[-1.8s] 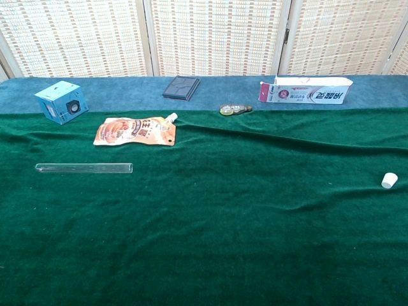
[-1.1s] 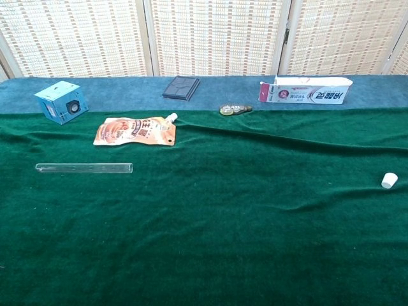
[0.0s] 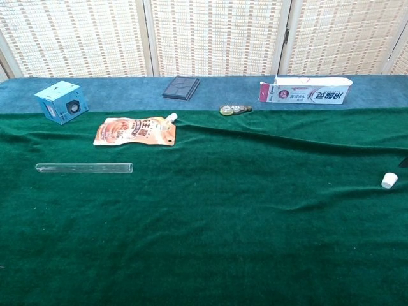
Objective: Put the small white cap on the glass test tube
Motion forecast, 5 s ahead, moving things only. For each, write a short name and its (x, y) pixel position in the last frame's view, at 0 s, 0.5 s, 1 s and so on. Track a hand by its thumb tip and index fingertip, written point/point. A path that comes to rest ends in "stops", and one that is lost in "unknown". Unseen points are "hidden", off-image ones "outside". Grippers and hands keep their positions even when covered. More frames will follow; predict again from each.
small white cap: (390, 180) (388, 182) (387, 184) (388, 185) (388, 185) (388, 185) (388, 185) (388, 185) (387, 182) (386, 166) (407, 109)
right robot hand: (407, 186)/(400, 166) (407, 189)/(391, 172) (407, 192)/(389, 176) (407, 193)/(393, 177) outside (407, 180)/(396, 165) (400, 187)/(388, 174) (396, 188)/(386, 177) (393, 184)/(385, 175) (393, 167)/(385, 158) outside

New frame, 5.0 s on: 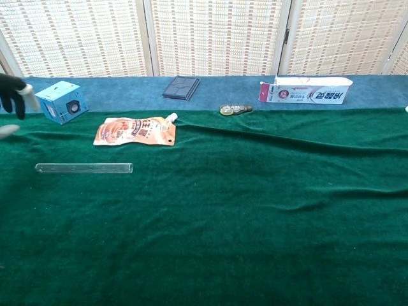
small white cap: (407, 109) hidden hidden hidden hidden hidden hidden (344, 75) (286, 70) (236, 69) (218, 82)
glass test tube: (85, 168) (85, 168) (85, 168) (84, 170) (83, 168) (86, 167) (100, 156) (138, 142) (161, 139) (179, 138) (183, 139)
left robot hand: (18, 128)/(39, 110) (71, 153)/(84, 141) (83, 170)/(89, 159) (84, 173)/(87, 163) (85, 173)/(87, 162) (87, 172)/(90, 161) (97, 161)/(100, 150) (133, 152)/(136, 141) (154, 151)/(158, 141) (173, 150)/(176, 140) (177, 152)/(180, 142)
right robot hand: outside outside outside outside outside outside outside (357, 77)/(344, 64) (298, 71)/(285, 60) (247, 69)/(234, 59) (228, 82)/(215, 71)

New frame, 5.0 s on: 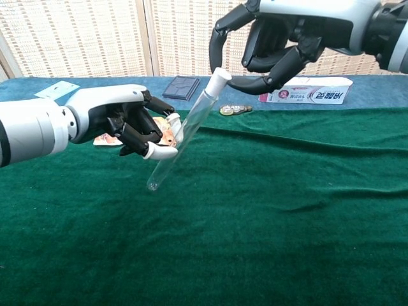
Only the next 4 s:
small white cap: (218, 82) (214, 86) (210, 92) (210, 100) (207, 133) (195, 159) (186, 176) stops
glass test tube: (183, 139) (184, 142) (182, 144) (177, 147) (157, 150) (141, 160) (135, 172) (135, 177) (136, 177)
left robot hand: (177, 152)/(180, 142) (178, 153)/(180, 143) (178, 152)/(180, 142) (173, 152)/(177, 143) (155, 154)/(157, 144) (141, 163)/(143, 154) (136, 176)/(139, 166) (111, 154)/(119, 143) (78, 120)/(93, 107)
right robot hand: (228, 82)/(215, 71) (225, 87)/(212, 76) (221, 92)/(208, 82) (220, 100)/(208, 91) (232, 86)/(202, 64) (282, 82)/(246, 55) (331, 92)/(297, 65) outside outside

